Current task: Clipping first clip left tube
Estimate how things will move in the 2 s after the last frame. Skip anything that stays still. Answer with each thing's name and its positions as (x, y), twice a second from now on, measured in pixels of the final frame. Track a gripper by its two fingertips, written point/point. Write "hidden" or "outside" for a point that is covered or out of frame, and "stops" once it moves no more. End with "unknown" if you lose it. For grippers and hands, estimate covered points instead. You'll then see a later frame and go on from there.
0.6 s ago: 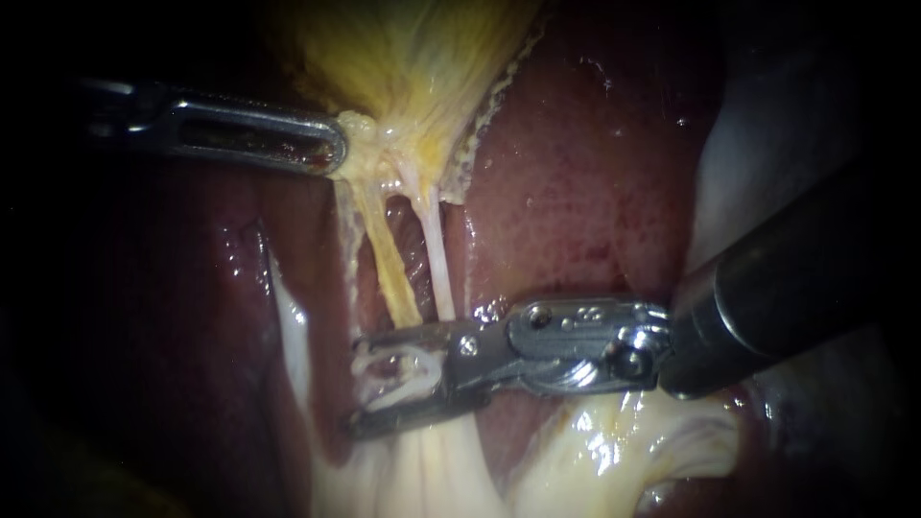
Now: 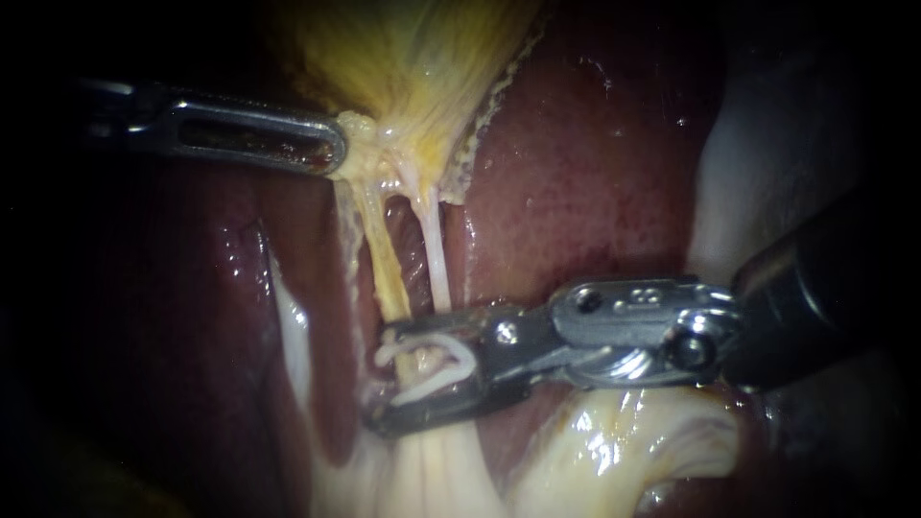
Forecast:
white surgical clip: (429, 364) (471, 332) (442, 318) (400, 347) (380, 376)
yellow tube: (387, 278) (387, 278) (386, 277) (378, 280) (368, 285)
right gripper: (383, 332)/(368, 423) (423, 302)/(412, 388) (397, 294)/(388, 373) (348, 325)/(348, 406) (330, 353)/(332, 436)

